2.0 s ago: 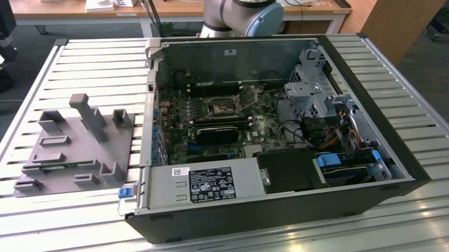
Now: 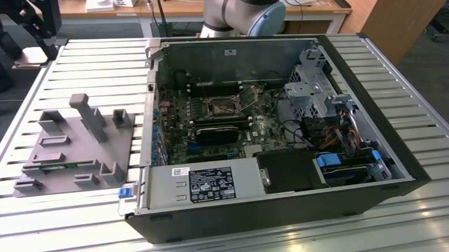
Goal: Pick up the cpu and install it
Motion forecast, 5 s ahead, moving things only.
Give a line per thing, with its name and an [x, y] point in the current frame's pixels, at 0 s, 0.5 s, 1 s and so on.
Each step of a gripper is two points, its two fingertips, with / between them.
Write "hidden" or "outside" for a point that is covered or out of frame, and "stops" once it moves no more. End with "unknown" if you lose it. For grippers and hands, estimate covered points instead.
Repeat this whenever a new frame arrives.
silver square CPU: [32, 57] [40, 57] [49, 56] [57, 56] [65, 55] [75, 55] [85, 55] [96, 55] [109, 56] [122, 56] [134, 56]
gripper: [57, 72]/[27, 73] [64, 72]/[34, 73] [72, 71]/[42, 72] [79, 71]/[50, 72] [87, 71]/[58, 71] [96, 70]/[67, 71] [105, 69]/[77, 70] [116, 69]/[88, 69] [129, 68]/[101, 69] [140, 69]/[113, 69] [151, 69]/[124, 69]

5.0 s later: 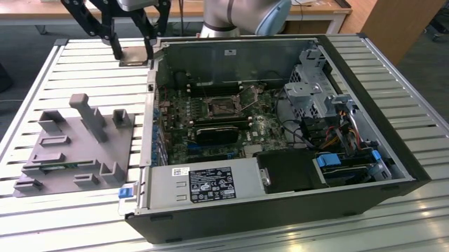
silver square CPU: [134, 56] [147, 55] [158, 54] [168, 53] [178, 52] [188, 51] [198, 49] [208, 48] [212, 48] [216, 48] [220, 48]
gripper: [151, 69]/[124, 69] [164, 68]/[137, 69] [173, 67]/[148, 67] [182, 65]/[157, 66] [190, 62]/[165, 63] [199, 60]/[175, 61] [210, 60]/[186, 60] [220, 59]/[197, 60] [229, 59]/[206, 59] [235, 58]/[212, 59] [236, 58]/[213, 59]

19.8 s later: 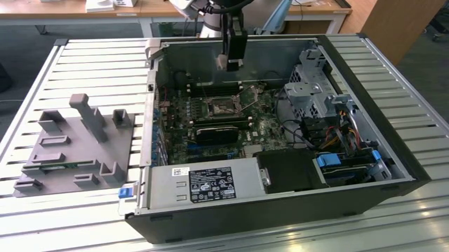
silver square CPU: [230, 62] [229, 63] [229, 64] [229, 65] [229, 66] [229, 67] [229, 67] stops
gripper: [232, 79]/[229, 65] [232, 81]/[228, 66] [232, 82]/[228, 67] [232, 83]/[228, 68] [232, 84]/[228, 69] [232, 85]/[228, 70] [232, 85]/[228, 71] stops

